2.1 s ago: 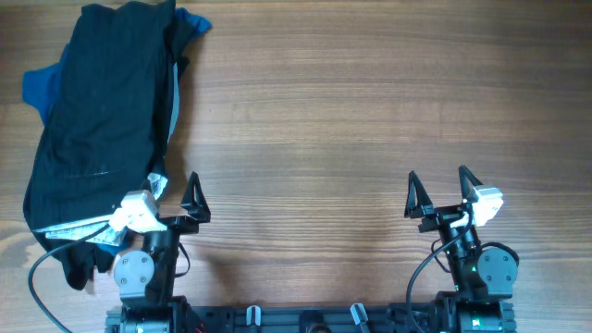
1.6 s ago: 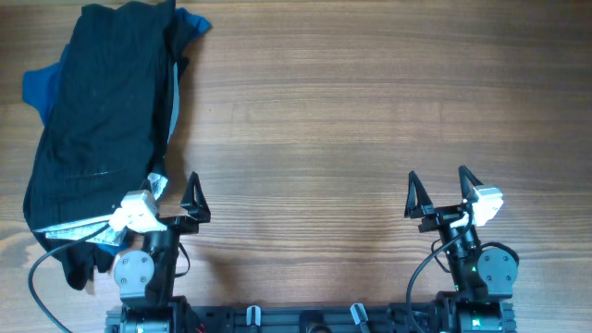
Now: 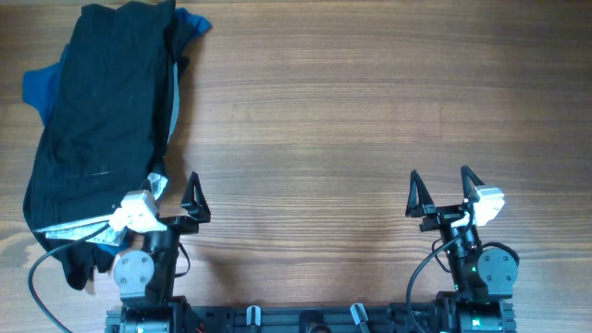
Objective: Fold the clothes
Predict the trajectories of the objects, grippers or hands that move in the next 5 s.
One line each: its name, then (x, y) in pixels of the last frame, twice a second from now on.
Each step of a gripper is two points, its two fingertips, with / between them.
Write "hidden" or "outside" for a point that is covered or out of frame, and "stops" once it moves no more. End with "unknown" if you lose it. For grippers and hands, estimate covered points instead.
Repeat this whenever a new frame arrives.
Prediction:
black shorts with patterned lining: (105, 117) (105, 117) (105, 117) (105, 117) (105, 116) (105, 116) (105, 115) (105, 115) (105, 115) (140, 102) (216, 75)
robot's left gripper: (147, 180)/(191, 173) (156, 177)/(200, 175) (164, 171)/(208, 173) (164, 144)/(206, 133) (162, 139)/(204, 123) (131, 180)/(174, 162) (128, 176)/(147, 167) (118, 159)/(137, 148) (126, 158)/(145, 146) (141, 155)/(141, 155) (182, 23)/(182, 23)
robot's right gripper: (416, 173)/(462, 168) (429, 166)/(477, 160) (422, 160)/(466, 152) (399, 107)/(437, 101) (380, 94)/(412, 98) (374, 106)/(403, 113) (372, 108)/(402, 115) (372, 108)/(402, 115) (372, 110)/(401, 118) (372, 110)/(401, 118) (381, 107)/(407, 114)

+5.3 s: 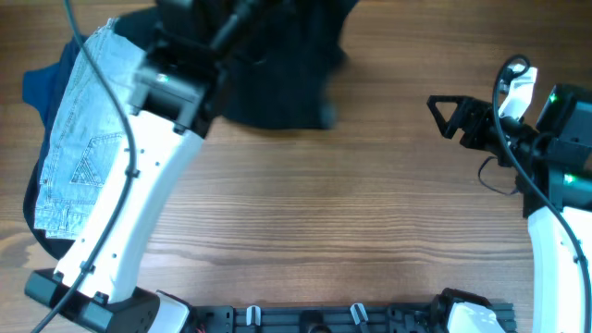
black shorts with patterned lining: (266, 57) (314, 64) (296, 60) (302, 63) (299, 62) (301, 60) (312, 58) (351, 74) (365, 60) (370, 35) (355, 64)
robot's right gripper: (432, 101)/(462, 108) (411, 111)/(431, 120) (377, 103)/(393, 109) (370, 104)/(385, 115) (356, 83)/(372, 87) (353, 90)/(354, 90) (421, 58)/(421, 58) (524, 30)/(524, 30) (508, 32)/(508, 32) outside (482, 16)/(482, 17)

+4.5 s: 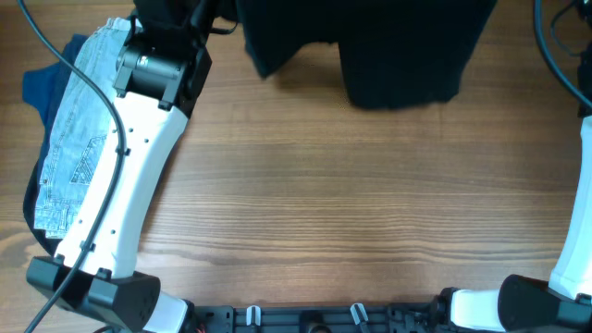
black shorts with patterned lining: (370, 33) (354, 66) (348, 95) (357, 114) (357, 113) (357, 113) (365, 117) (358, 127) (349, 129) (343, 146) (345, 151)
robot's left gripper: outside (246, 5)/(246, 5) (231, 101)/(255, 96) (254, 71)/(280, 70) (296, 71)/(322, 84) (320, 94)/(320, 94) (314, 131)/(314, 131) (310, 148)/(310, 148) (308, 148)/(308, 148) (298, 187)/(337, 203) (282, 119)/(314, 122)
robot's right gripper: outside (478, 26)/(479, 26) (452, 107)/(464, 111) (451, 92)/(481, 100) (453, 82)/(484, 89) (453, 81)/(484, 89) (452, 84)/(485, 92) (443, 136)/(471, 148) (444, 141)/(459, 148) (440, 143)/(459, 151) (436, 149)/(447, 154)

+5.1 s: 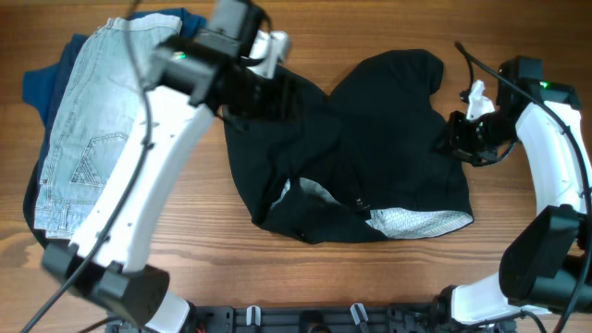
black shorts with patterned lining: (345, 152) (345, 152) (345, 152) (343, 155) (342, 157) (342, 158) (342, 159) (343, 160) (344, 161) (351, 153) (363, 137)
robot's left gripper: (273, 107)/(302, 109) (224, 62)/(224, 62) (209, 60)/(209, 59) (165, 56)/(166, 55) (165, 56)/(166, 55) (165, 56)/(166, 55) (165, 57)/(166, 56) (170, 60)/(178, 56) (190, 71)/(206, 64) stops
robot's right gripper: (432, 148)/(441, 152) (335, 156)/(335, 156) (304, 216)/(305, 216) (294, 243)/(294, 243) (300, 190)/(301, 190) (315, 239)/(315, 239) (297, 239)/(297, 239) (369, 76)/(395, 79) (416, 69)/(435, 83) (439, 76)/(456, 94) (453, 45)/(454, 45)

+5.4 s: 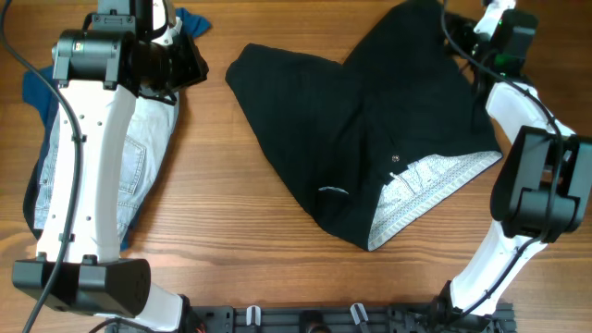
black shorts with patterned lining: (374, 124) (373, 124) (372, 125) (374, 125) (387, 127) (396, 129) (400, 131) (400, 131) (384, 131) (352, 132) (337, 135)
robot's left gripper: (188, 74)/(205, 67) (187, 74)/(205, 67) (187, 76)/(206, 69) (187, 81)/(206, 74) (187, 80)/(205, 73) (192, 76)/(207, 70) (235, 106)/(253, 106) (250, 103)/(277, 106) (265, 113)/(265, 113) (193, 139)/(193, 139) (198, 112)/(228, 110)
robot's right gripper: (437, 21)/(471, 31) (459, 74)/(496, 102) (487, 135)/(510, 173) (484, 140)/(488, 152) (512, 113)/(512, 113) (527, 92)/(542, 129) (414, 102)/(446, 126) (408, 101)/(444, 118) (413, 98)/(450, 114) (415, 99)/(453, 115) (414, 130)/(453, 148)

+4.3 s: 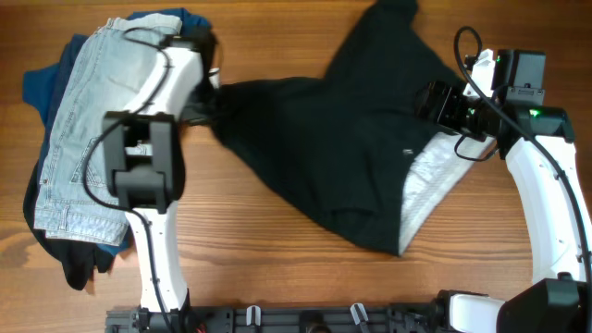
black shorts with patterned lining: (361, 131) (339, 134) (335, 135) (335, 135) (338, 136) (365, 151) (385, 163) stops
robot's left gripper: (216, 128)/(216, 128) (212, 125)/(216, 124) (166, 77)/(203, 70) (160, 66)/(198, 59) stops
robot's right gripper: (413, 99)/(450, 115) (416, 108)/(454, 125) (391, 137)/(429, 151) (369, 148)/(395, 158) (391, 162)/(392, 162) (444, 183)/(445, 183) (436, 199)/(462, 227) (452, 163)/(474, 183) (435, 175)/(442, 180) (417, 171)/(425, 178) (403, 158)/(432, 184)

